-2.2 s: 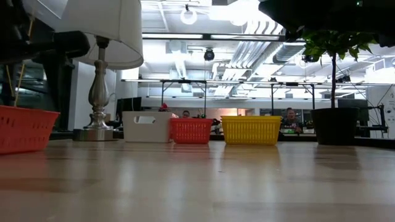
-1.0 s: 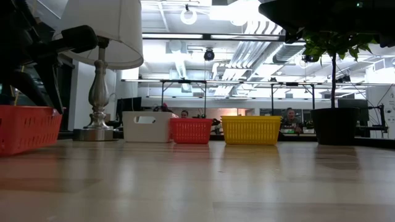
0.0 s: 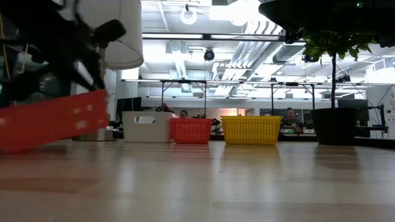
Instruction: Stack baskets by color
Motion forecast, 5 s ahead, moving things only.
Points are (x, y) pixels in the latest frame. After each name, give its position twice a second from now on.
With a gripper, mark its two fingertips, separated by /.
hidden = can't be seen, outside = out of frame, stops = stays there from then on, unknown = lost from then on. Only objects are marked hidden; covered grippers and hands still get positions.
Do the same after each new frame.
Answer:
red plastic basket: (49, 121) (149, 76) (207, 55) (203, 71) (199, 86) (197, 86) (194, 90) (186, 101) (185, 93) (181, 93) (180, 94)
red plastic basket: (191, 131) (191, 131) (191, 131) (190, 131) (189, 131) (188, 131) (188, 131) (183, 131) stops
white plastic bin: (149, 127) (149, 127) (149, 127) (148, 127) (148, 127) (147, 127) (147, 127) (144, 127) (138, 127) stops
robot's left gripper: (113, 99)/(113, 99) (181, 50)/(181, 50) (196, 41)/(196, 41) (195, 73)/(195, 73) (187, 75)/(187, 75) (194, 57)/(194, 57) (184, 70)/(184, 70) (180, 72)/(180, 72) (182, 68)/(182, 68) (179, 68)/(179, 68) (177, 68)/(177, 68)
robot's right gripper: (260, 10)/(260, 10) (260, 12)/(260, 12) (260, 13)/(260, 13) (260, 14)/(260, 14) (260, 14)/(260, 14) (256, 18)/(256, 18) stops

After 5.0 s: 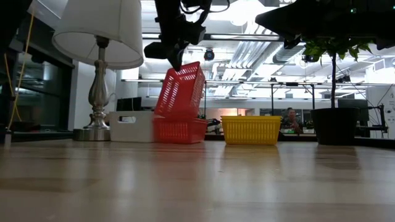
red plastic basket: (180, 94) (180, 94) (178, 101) (180, 106) (184, 121) (184, 123) (185, 126) stops
robot's left gripper: (177, 68)/(177, 68) (177, 69)/(177, 69) (177, 74)/(177, 74) (179, 73)/(179, 73) (185, 69)/(182, 73) (198, 49)/(195, 55) (216, 30)/(217, 30) (219, 34)/(220, 33) (192, 32)/(192, 32) (158, 50)/(158, 50) (151, 45)/(151, 45)

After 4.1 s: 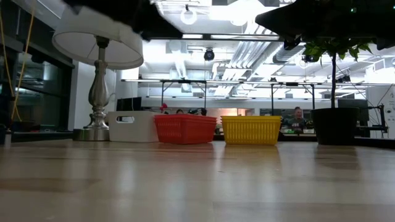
robot's left gripper: (184, 37)/(184, 37) (156, 53)/(156, 53) (150, 45)/(150, 44) (139, 27)/(131, 21) outside outside outside outside outside outside outside
robot's right gripper: (257, 20)/(257, 20) (256, 20)/(256, 20) (256, 20)/(256, 20) (256, 20)/(256, 20) (256, 20)/(256, 20) (256, 21)/(256, 21) (256, 22)/(256, 22) (256, 27)/(256, 27) (257, 30)/(257, 30) stops

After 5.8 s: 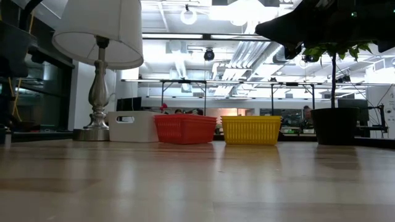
red plastic basket: (185, 128) (185, 128) (185, 128) (185, 128) (185, 128) (185, 128) (185, 128) (195, 128) stops
red plastic basket: (185, 131) (185, 131) (185, 131) (185, 131) (185, 131) (185, 131) (185, 131) (195, 131) stops
white plastic bin: (138, 127) (138, 127) (138, 127) (138, 127) (138, 127) (138, 127) (139, 126) (146, 126) stops
white plastic bin: hidden hidden (47, 75) (109, 60) (144, 56) (141, 73) (140, 79) (152, 84) (155, 85) (157, 70) (149, 74)
robot's left gripper: outside outside (100, 67)/(100, 67) (153, 28)/(153, 28) (165, 35)/(165, 35) (165, 52)/(165, 52) (169, 63)/(169, 63) (179, 65)/(179, 65) (182, 65)/(182, 65) (181, 47)/(181, 47) (170, 59)/(170, 59)

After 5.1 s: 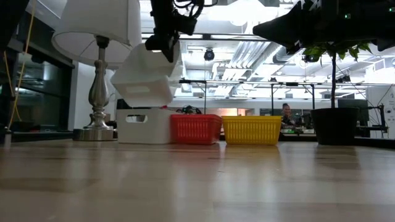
white plastic bin: (147, 75) (146, 88) (146, 97) (146, 115) stops
robot's left gripper: (170, 60)/(170, 60) (170, 72)/(170, 72) (172, 79)/(172, 79) (173, 77)/(171, 80) (184, 51)/(183, 57) (184, 27)/(186, 29) (189, 20)/(193, 19) (174, 18)/(179, 16) (131, 38)/(137, 36) (123, 78)/(132, 79) (118, 98)/(127, 101)

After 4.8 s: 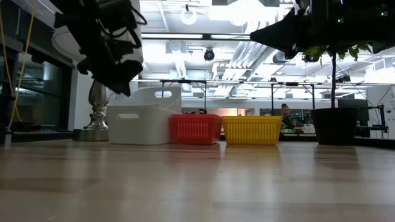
red plastic basket: (195, 128) (195, 128) (196, 128) (199, 128) (201, 128) (203, 128) (209, 128) stops
red plastic basket: (195, 131) (195, 131) (196, 131) (199, 131) (201, 131) (203, 131) (209, 132) stops
white plastic bin: (146, 115) (146, 115) (143, 114) (146, 107) (148, 100) (148, 98) (149, 99) (148, 105) (148, 113) (147, 117) (147, 117)
yellow plastic baskets: (251, 130) (251, 130) (251, 130) (253, 130) (255, 130) (258, 130) (263, 130) stops
robot's left gripper: (120, 92)/(129, 94) (117, 106)/(125, 108) (122, 106)/(122, 106) (129, 94)/(129, 94) (129, 90)/(129, 90) (130, 86)/(130, 86) (129, 89)/(129, 89) (130, 90)/(131, 90) (137, 87)/(143, 85) (157, 77)/(163, 72) (146, 39)/(149, 32)

